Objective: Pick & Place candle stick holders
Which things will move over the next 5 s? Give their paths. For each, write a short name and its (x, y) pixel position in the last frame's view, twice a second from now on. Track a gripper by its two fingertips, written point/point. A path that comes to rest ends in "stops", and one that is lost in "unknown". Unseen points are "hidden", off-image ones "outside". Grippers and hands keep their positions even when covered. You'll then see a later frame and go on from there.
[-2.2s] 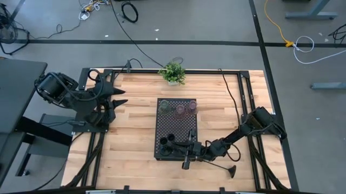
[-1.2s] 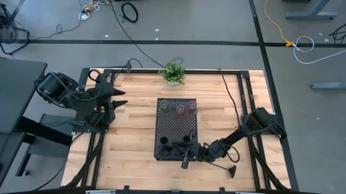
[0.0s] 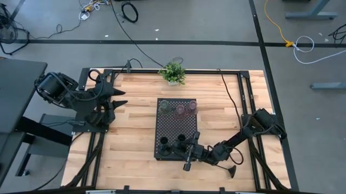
robot's right gripper: (173, 148)/(176, 140) (183, 149)/(187, 141) (202, 158)/(207, 150) (208, 170)/(211, 162) outside/(203, 187) (208, 181)/(209, 177) (209, 168)/(210, 165) (209, 162)/(211, 158) (209, 162)/(210, 159) (208, 165)/(210, 161) (209, 161)/(209, 161)

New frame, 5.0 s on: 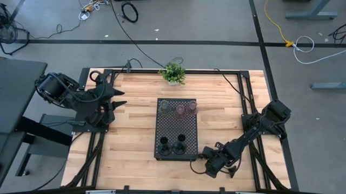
tall black candlestick holder: (218, 165) (221, 166) (225, 163) (220, 153) (214, 149) (208, 150) (198, 151) (198, 151) (193, 149) stops
robot's right gripper: (209, 161)/(209, 161) (212, 163)/(212, 163) (216, 159)/(216, 158) (212, 147)/(212, 147) (207, 142)/(207, 142) (204, 142)/(204, 142) (193, 147)/(193, 147) (194, 146)/(194, 146) (190, 144)/(190, 144) (189, 145)/(189, 145) (187, 144)/(187, 144)

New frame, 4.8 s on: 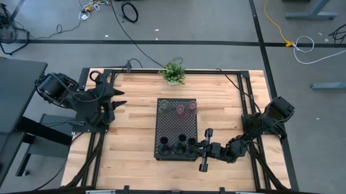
robot's left gripper: (125, 94)/(127, 102) (125, 94)/(127, 102) (125, 94)/(127, 102) (125, 94)/(127, 102) (125, 94)/(127, 102) (125, 94)/(127, 102) (125, 94)/(127, 102) (125, 94)/(127, 102) (125, 93)/(127, 101) (128, 93)/(130, 101) (136, 92)/(138, 100)
robot's right gripper: (187, 144)/(187, 144) (187, 145)/(187, 145) (187, 145)/(187, 144) (187, 145)/(187, 144) (186, 146)/(188, 142) (187, 147)/(190, 138) (197, 145)/(202, 134) (209, 143)/(216, 133) (219, 134)/(220, 128) (225, 123)/(225, 118) (227, 117)/(227, 112)

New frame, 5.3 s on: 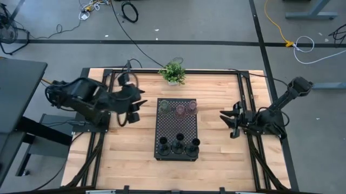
robot's left gripper: (144, 92)/(146, 100) (151, 91)/(153, 97) (145, 99)/(146, 104) (137, 104)/(138, 109) (138, 111)/(138, 115) (139, 114)/(139, 118) (139, 115)/(139, 119) (137, 112)/(137, 116) (135, 109)/(135, 113) stops
robot's right gripper: (220, 116)/(220, 112) (215, 108)/(215, 106) (215, 103)/(215, 101) (215, 99)/(216, 97) (215, 98)/(215, 97) (214, 99)/(215, 97) (215, 99)/(215, 97) (222, 94)/(222, 93) (227, 93)/(228, 91) (223, 98)/(223, 96) (219, 102)/(220, 100)

